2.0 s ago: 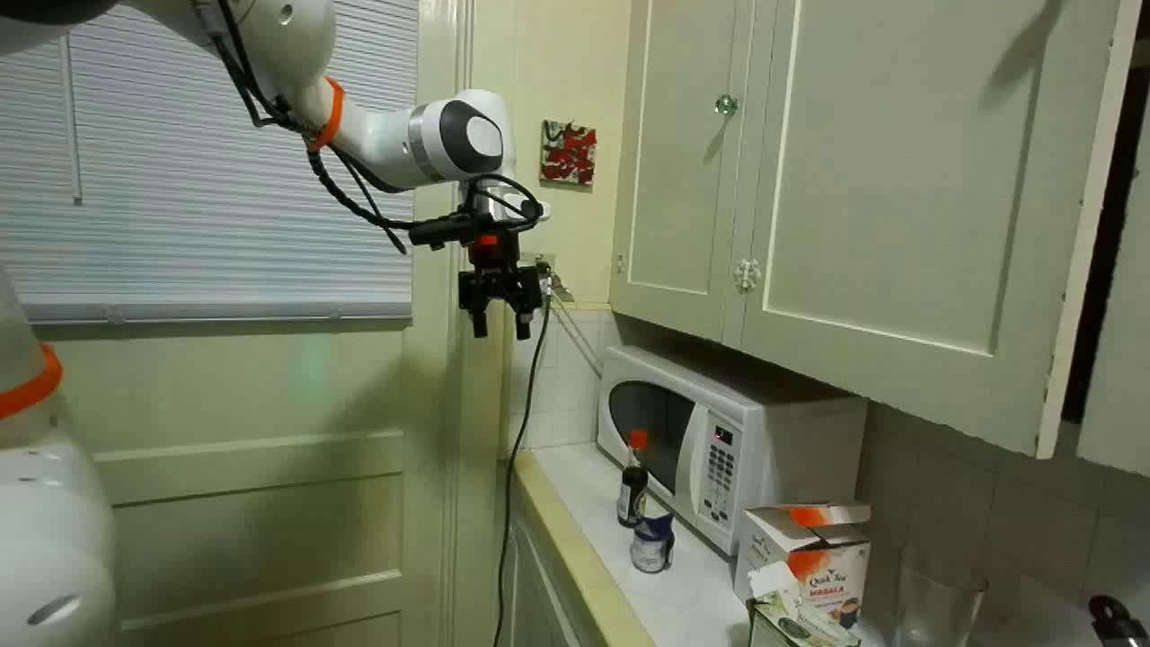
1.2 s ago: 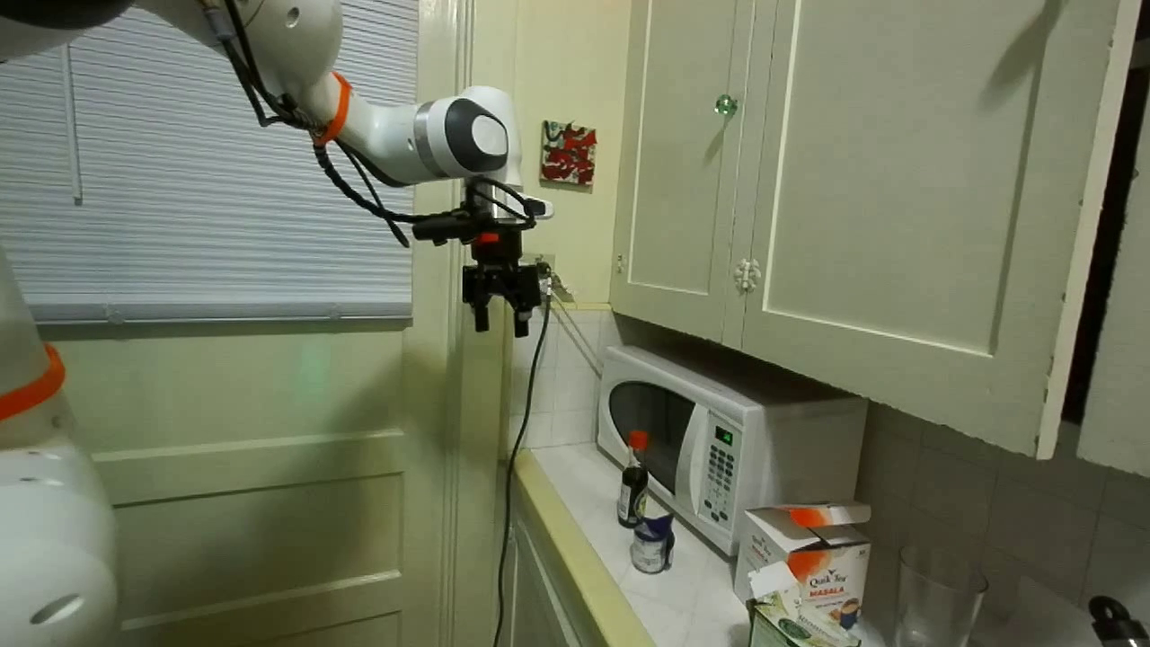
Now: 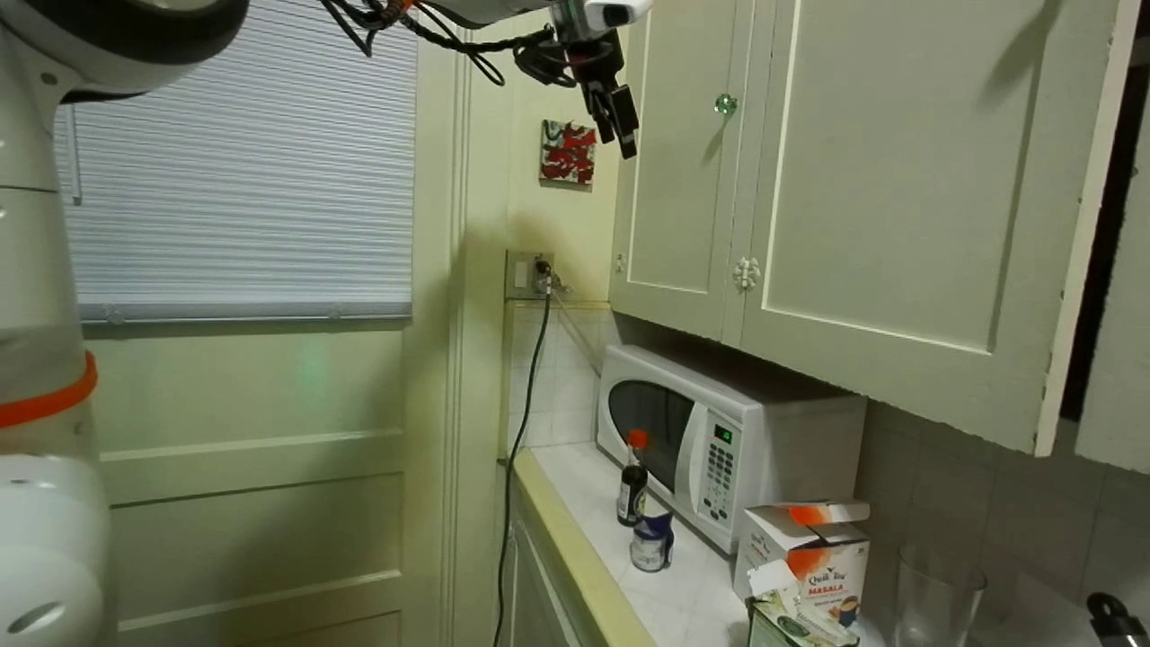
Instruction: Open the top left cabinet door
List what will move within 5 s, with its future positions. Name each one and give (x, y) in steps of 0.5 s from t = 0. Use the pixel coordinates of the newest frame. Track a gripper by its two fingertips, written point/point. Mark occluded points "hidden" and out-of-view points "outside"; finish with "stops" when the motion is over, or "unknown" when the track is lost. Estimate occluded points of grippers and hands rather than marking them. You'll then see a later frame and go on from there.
cream cabinet door with green knob: (677, 160) (677, 160) (677, 160) (677, 160) (677, 160) (677, 160) (676, 160) (676, 160) (663, 161) stops
gripper: (631, 157)/(611, 144) (644, 153)/(625, 139) (687, 127)/(667, 110) (716, 124)/(696, 102) (724, 114)/(708, 93) (729, 112)/(713, 91) (728, 115)/(719, 103) (728, 115)/(721, 107) (695, 111)/(690, 104) (636, 118)/(626, 105) (612, 98)/(602, 97)

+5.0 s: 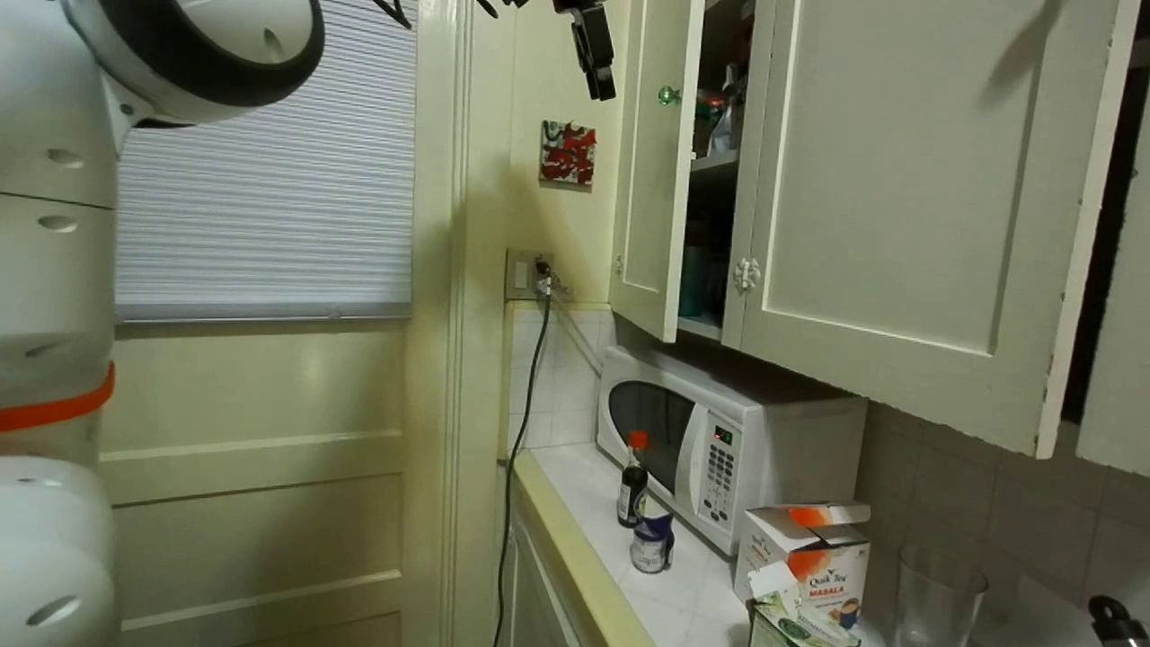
cream cabinet door with green knob: (654, 162) (654, 162) (654, 162) (647, 162) (620, 162) (591, 161) (568, 158) (559, 157) (553, 155) stops
gripper: (612, 98)/(602, 97) (708, 61)/(701, 59) (742, 78)/(741, 73) (699, 85)/(699, 84) (648, 83)/(648, 82) (588, 89)/(588, 89) (538, 114)/(538, 114) (519, 124)/(519, 124) (502, 129)/(502, 129) (495, 132)/(495, 132) (522, 146)/(521, 146)

